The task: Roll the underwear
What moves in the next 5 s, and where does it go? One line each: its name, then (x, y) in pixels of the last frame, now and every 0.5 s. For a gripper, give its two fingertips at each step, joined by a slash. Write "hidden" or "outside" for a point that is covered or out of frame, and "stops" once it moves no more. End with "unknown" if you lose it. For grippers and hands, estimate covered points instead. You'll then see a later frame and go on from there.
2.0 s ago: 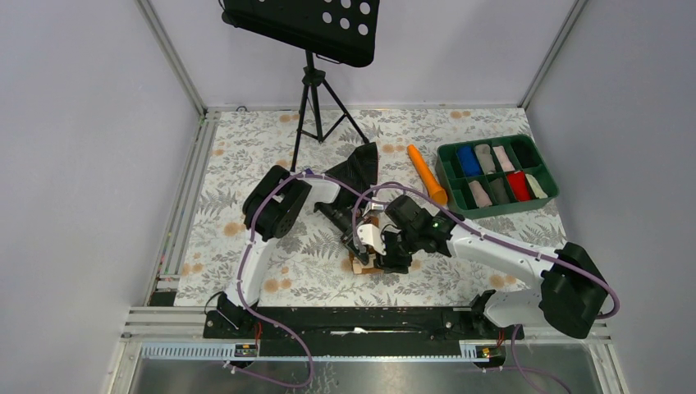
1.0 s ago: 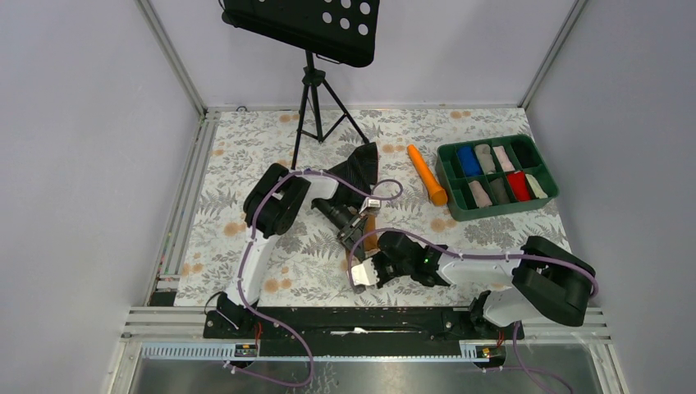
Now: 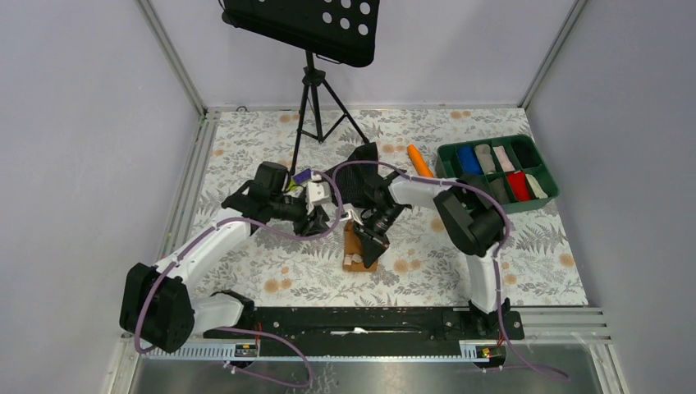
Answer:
robot's left gripper: (329, 219)/(331, 229) (352, 247)/(349, 259) (358, 263)/(357, 269) (360, 266)/(359, 271) (363, 273)/(362, 277) (366, 256)/(365, 260) (364, 265)/(363, 268) (363, 271)/(362, 273) (369, 263)/(368, 266) (364, 271)/(364, 273) (366, 269)/(366, 270)
robot's right gripper: (365, 266)/(365, 266) (365, 265)/(365, 265) (365, 265)/(365, 265) (367, 255)/(367, 252) (371, 250)/(371, 249) (370, 251)/(371, 250) (370, 250)/(371, 250) (370, 252)/(371, 251) (373, 241)/(376, 239) (376, 223)/(379, 221) (416, 154)/(424, 149)

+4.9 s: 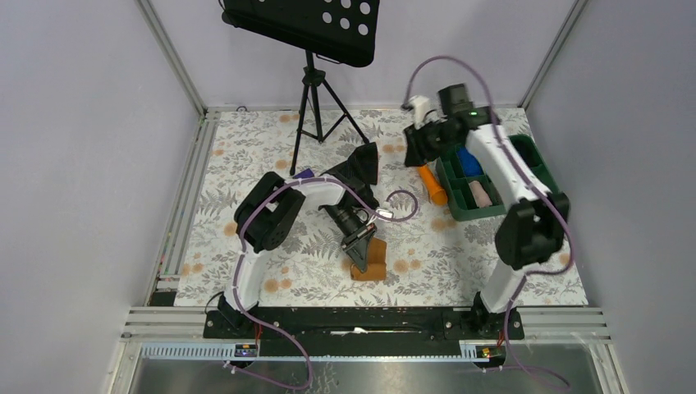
robot's left gripper: (366, 269)/(366, 271) (365, 266)/(366, 266) (367, 266)/(368, 266) (367, 265)/(369, 265) (366, 265)/(367, 264) (346, 211)/(349, 216) (330, 200)/(333, 209) (363, 233)/(360, 247) (365, 259)/(360, 272) (365, 266)/(363, 271) (370, 272)/(369, 277)
robot's right gripper: (405, 165)/(411, 160) (413, 192)/(419, 183) (382, 266)/(382, 254) (381, 285)/(377, 267) (375, 271)/(374, 268) (370, 273)/(370, 273) (367, 267)/(367, 267) (371, 265)/(371, 265) (371, 265)/(371, 265) (372, 262)/(372, 260) (379, 249)/(380, 247)

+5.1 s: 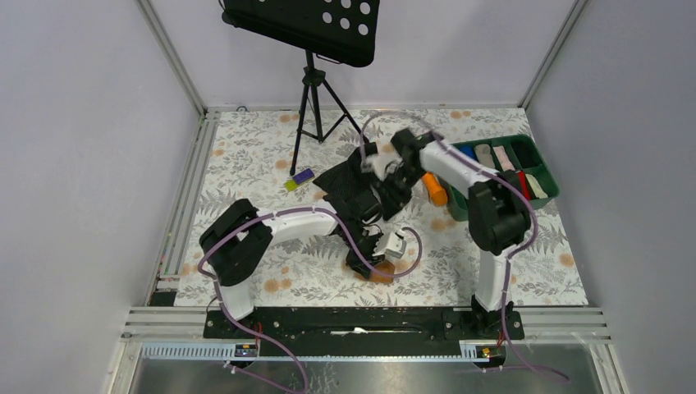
brown underwear: (372, 270) (373, 270) (375, 269) (376, 269) (376, 270) (365, 260) (382, 250) (432, 185) (471, 171) (466, 187) (462, 195)
robot's left gripper: (371, 274)/(370, 278) (377, 267)/(377, 267) (378, 268)/(379, 268) (377, 267)/(378, 266) (376, 266)/(377, 265) (359, 251)/(367, 249) (318, 223)/(328, 233) (304, 210)/(321, 223) (292, 202)/(314, 215) stops
robot's right gripper: (384, 221)/(387, 217) (423, 168)/(429, 162) (406, 231)/(408, 224) (389, 277)/(387, 262) (385, 284)/(381, 263) (371, 260)/(370, 258) (387, 263)/(387, 261) (435, 181)/(436, 179) (479, 173)/(482, 172) (464, 186)/(466, 184) (459, 195)/(462, 194)

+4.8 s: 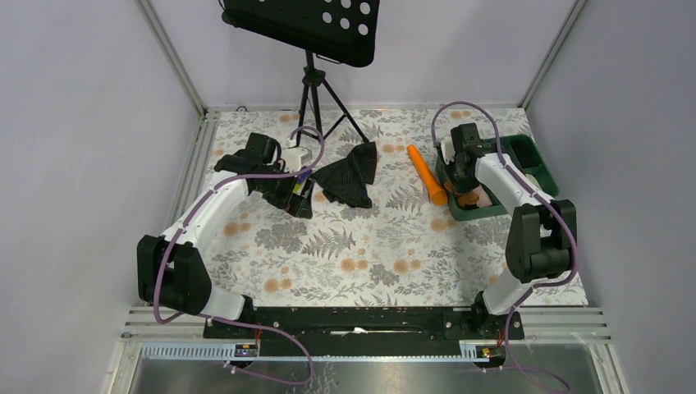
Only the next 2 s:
robot's left gripper: (289, 203)/(311, 215) (288, 204)/(310, 215) (286, 202)/(308, 213) (254, 168)/(285, 177) unknown
robot's right gripper: (460, 193)/(462, 192) (457, 206)/(459, 206) (452, 197)/(468, 195) (458, 172)/(488, 170) unknown

